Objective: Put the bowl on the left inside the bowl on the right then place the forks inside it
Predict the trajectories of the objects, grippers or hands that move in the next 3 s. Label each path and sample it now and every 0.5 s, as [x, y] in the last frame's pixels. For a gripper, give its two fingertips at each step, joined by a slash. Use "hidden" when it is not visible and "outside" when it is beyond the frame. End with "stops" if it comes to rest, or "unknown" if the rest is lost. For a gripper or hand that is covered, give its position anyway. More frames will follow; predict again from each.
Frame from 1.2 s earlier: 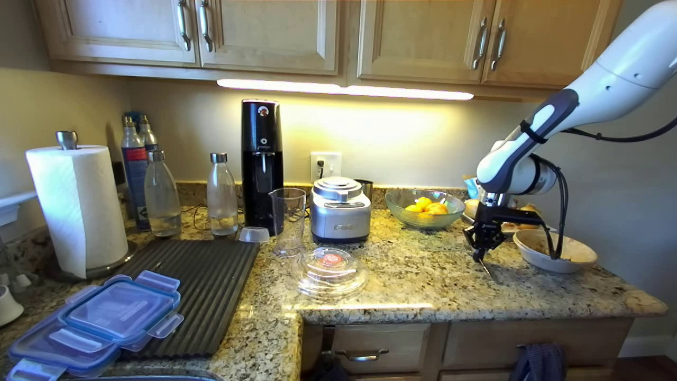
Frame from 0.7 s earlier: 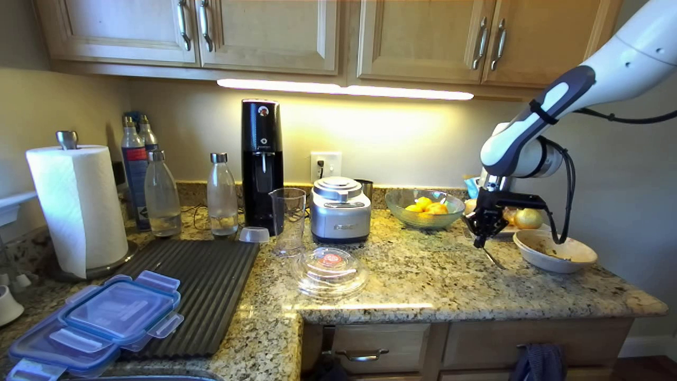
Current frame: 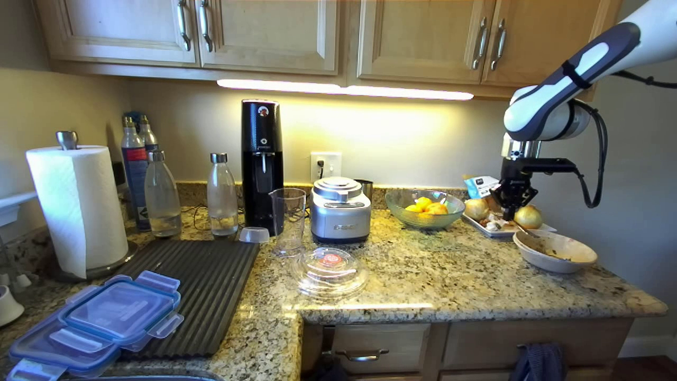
metal fork: [519, 226] [546, 228] [555, 241] [562, 254] stops
gripper: [510, 221]/[508, 221] [537, 223]/[534, 223] [556, 232]/[553, 232] [556, 250]/[554, 250] [555, 253]/[548, 252] [559, 244]/[534, 242] [544, 222]/[512, 223]

